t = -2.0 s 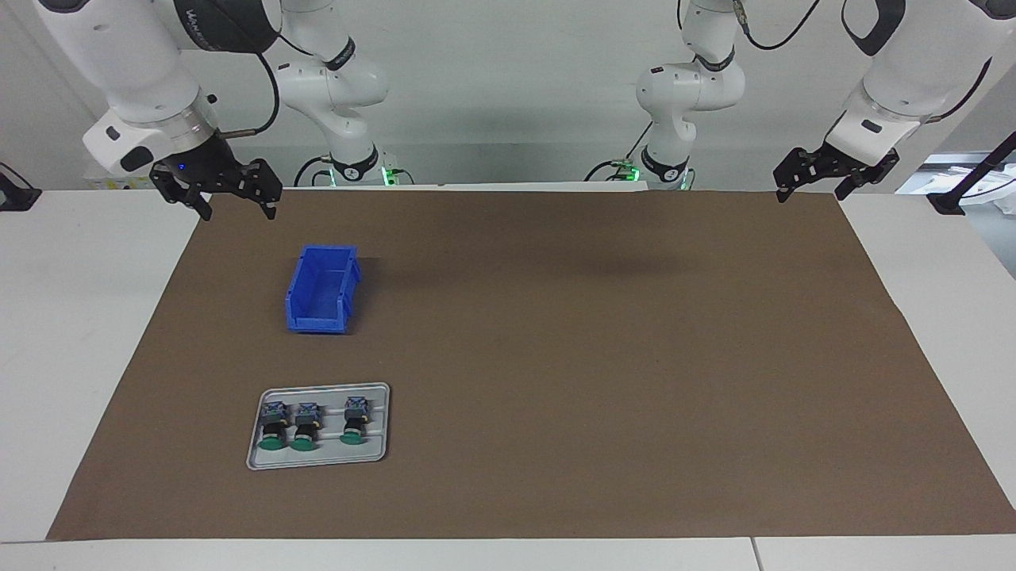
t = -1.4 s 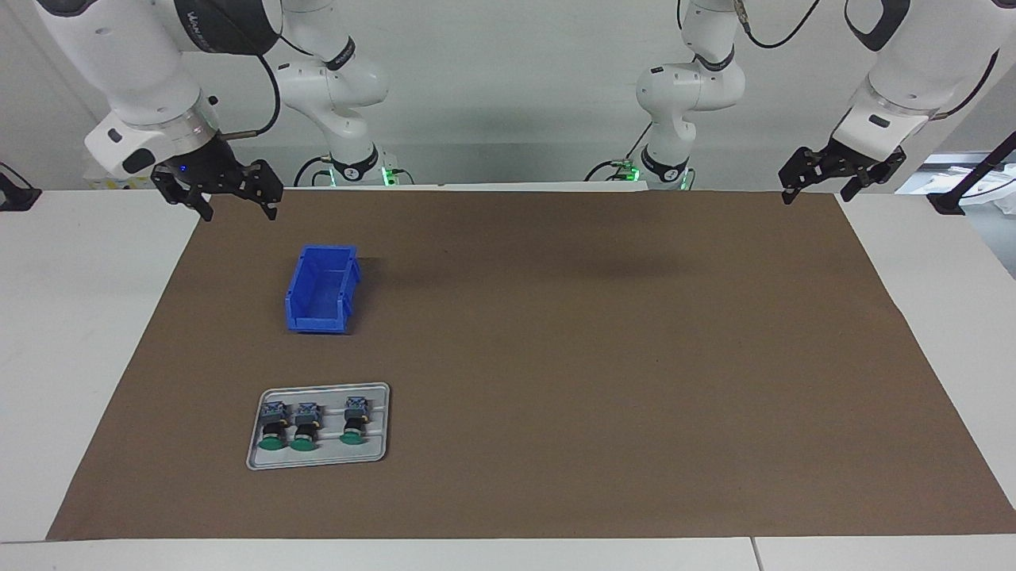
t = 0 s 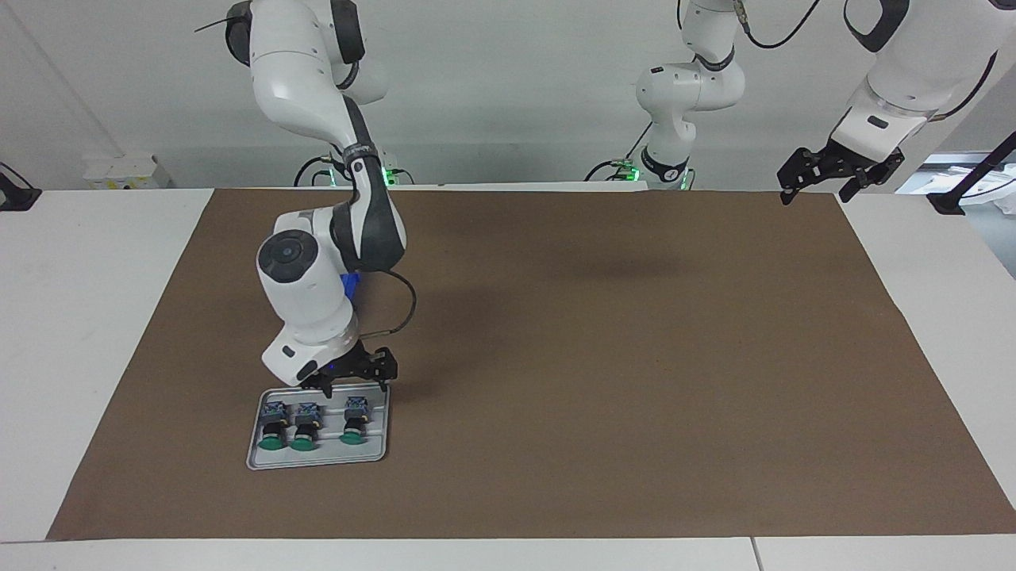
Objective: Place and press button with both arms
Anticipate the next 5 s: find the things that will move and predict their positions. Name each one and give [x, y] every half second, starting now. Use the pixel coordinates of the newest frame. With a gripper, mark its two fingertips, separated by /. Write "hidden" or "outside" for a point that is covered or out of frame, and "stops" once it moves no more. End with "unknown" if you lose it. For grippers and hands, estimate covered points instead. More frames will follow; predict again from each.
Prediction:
green push button: [354, 420] [354, 420] [354, 420] [354, 420] [365, 368] [444, 304] [498, 296] [527, 301] [536, 305] stops
robot's right gripper: [331, 395]/[381, 389] [326, 413]/[374, 406] [331, 415]/[369, 410] [344, 413]/[365, 410] [349, 354]/[371, 354] [444, 291]/[463, 297] [518, 283]/[534, 292] [546, 296]/[552, 311] [542, 301]/[545, 316] [542, 296]/[547, 320] [525, 278]/[532, 314]

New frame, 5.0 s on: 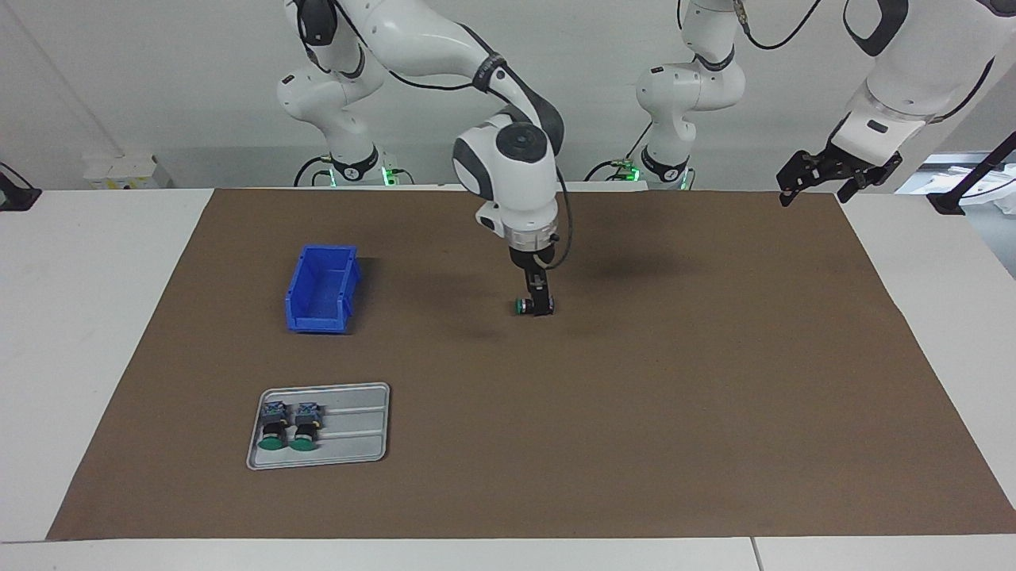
robot's left gripper: [787, 201]/[842, 196] [736, 224]/[780, 207] [653, 249]/[683, 220] [583, 292]/[595, 255] [540, 310]/[544, 272] [531, 322]/[531, 285] [529, 322]/[527, 286] [528, 320]/[526, 292] [527, 314]/[526, 301] [530, 317]/[529, 304] [550, 313]/[550, 299]
robot's right gripper: [531, 278]/[538, 314] [415, 272]/[432, 309] [287, 237]/[319, 266] [241, 216]/[292, 227] [219, 215]/[274, 218] [224, 212]/[280, 213] stops

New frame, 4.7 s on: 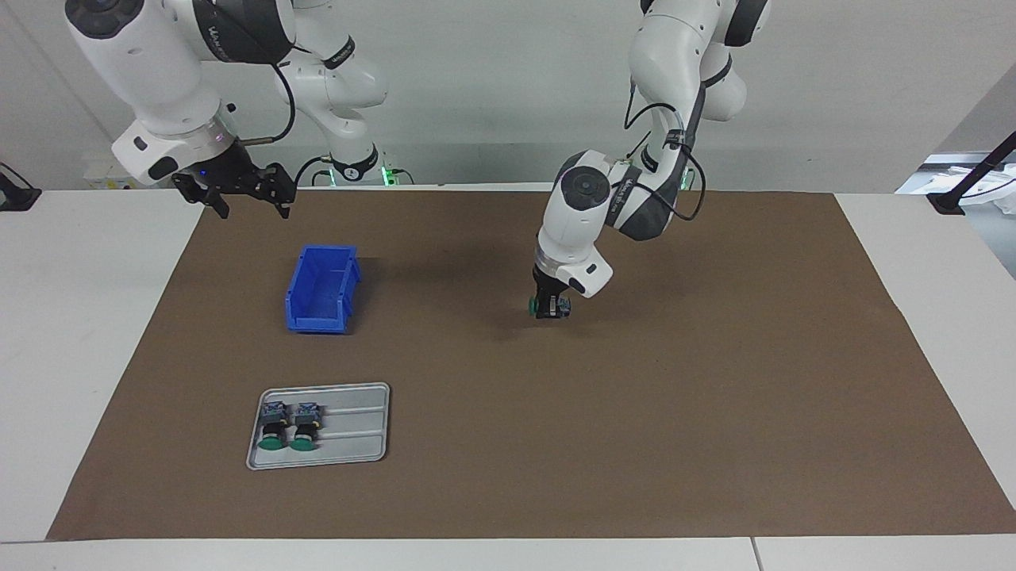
green push button: [549, 308] [545, 308] [542, 309] [539, 310] [547, 312] [561, 312] [568, 316] [570, 317] [563, 316] stops
robot's left gripper: [542, 317]/[540, 304] [549, 312]/[549, 299] [537, 318]/[537, 304] [531, 319]/[530, 305] [540, 321]/[540, 307] [556, 320]/[555, 307] [561, 322]/[560, 309] [565, 325]/[563, 312] [557, 322]/[555, 309] stops

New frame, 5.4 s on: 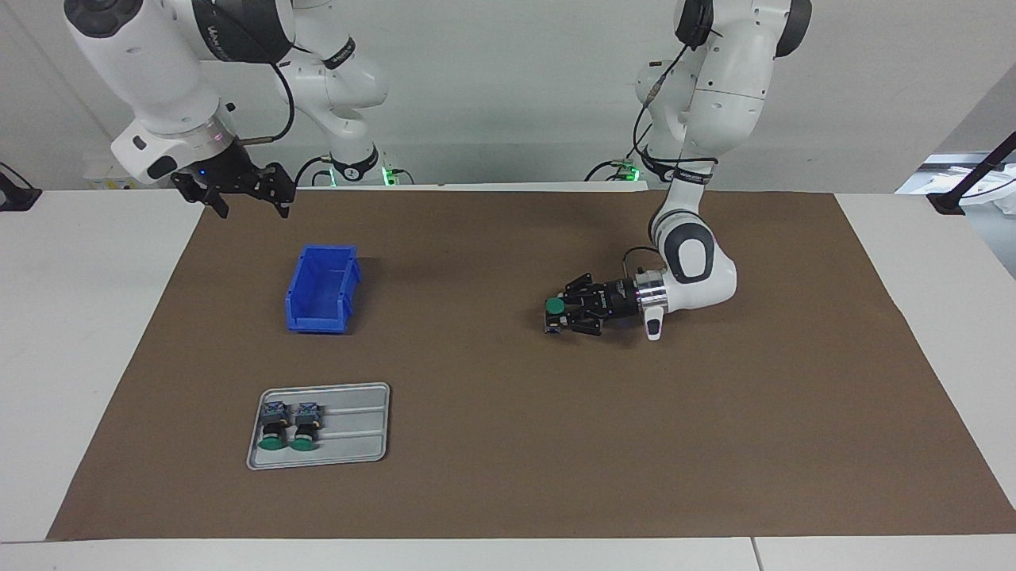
robot's left gripper: [550, 321]/[548, 307] [551, 324]/[549, 306] [553, 330]/[549, 306] [555, 330]/[550, 301] [560, 319]/[555, 290] [567, 301]/[566, 287] [582, 288]/[582, 287] [586, 287]/[586, 287] [583, 297]/[583, 297] [573, 311]/[573, 311] [562, 309]/[563, 308]

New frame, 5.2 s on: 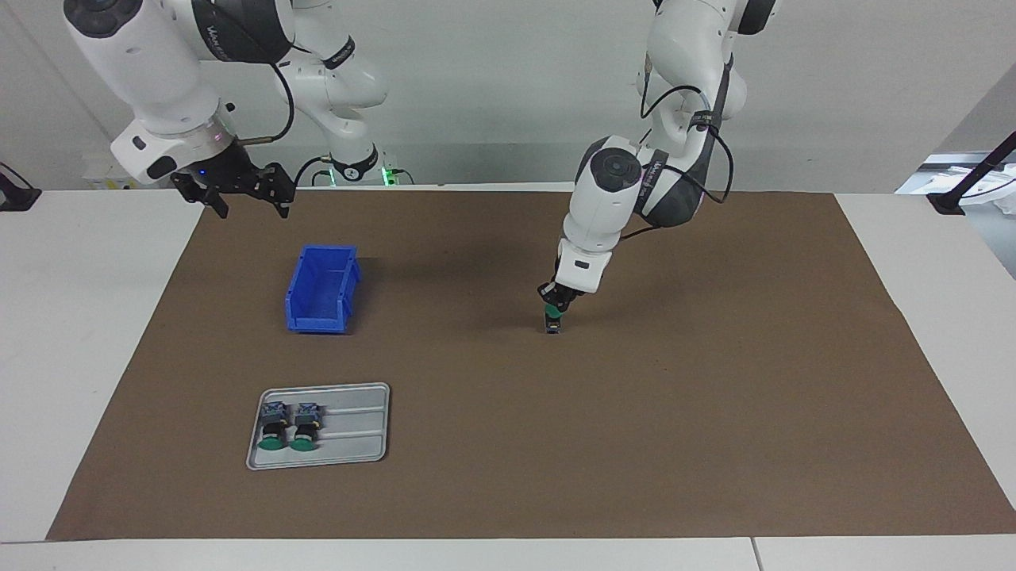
robot's left gripper: [561, 309]/[562, 309] [560, 311]/[561, 311] [554, 311]/[555, 311] [557, 311]/[557, 311] [567, 307]/[568, 307] [598, 302]/[613, 295] [650, 298]/[684, 277] [738, 266]/[776, 250] [780, 232]/[826, 219] [788, 215]/[835, 204] [791, 218]/[838, 207]
robot's right gripper: [227, 213]/[283, 213] [227, 213]/[283, 213] [227, 213]/[283, 213] [227, 213]/[283, 213] [227, 213]/[283, 213] [227, 213]/[283, 213] [227, 213]/[283, 213] [226, 213]/[282, 213] [241, 212]/[298, 210] [310, 219]/[367, 216] [466, 247]/[520, 247]

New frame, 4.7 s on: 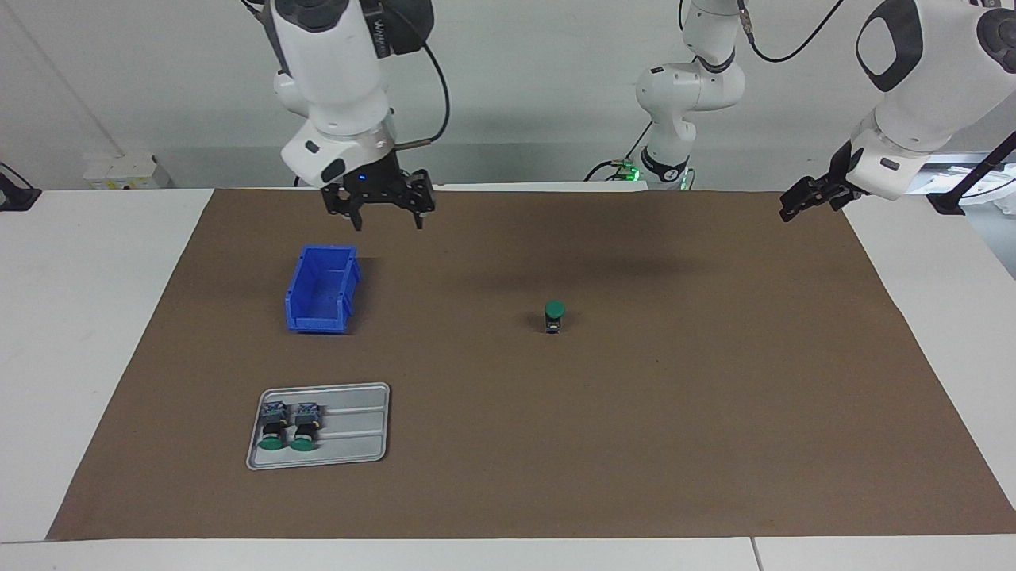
green push button: [554, 317] [554, 317] [554, 317] [554, 317] [554, 316] [485, 307] [377, 275] [324, 270] [315, 278] [317, 289] [321, 295]
robot's right gripper: [365, 227]/[420, 226] [512, 268]/[563, 269] [543, 308]/[589, 307] [531, 315]/[572, 314] [543, 316]/[561, 315] [510, 311]/[528, 311] [360, 270]/[379, 267] [311, 271]/[330, 267] [308, 279]/[326, 276] [310, 290]/[327, 288] [314, 295]/[330, 292]

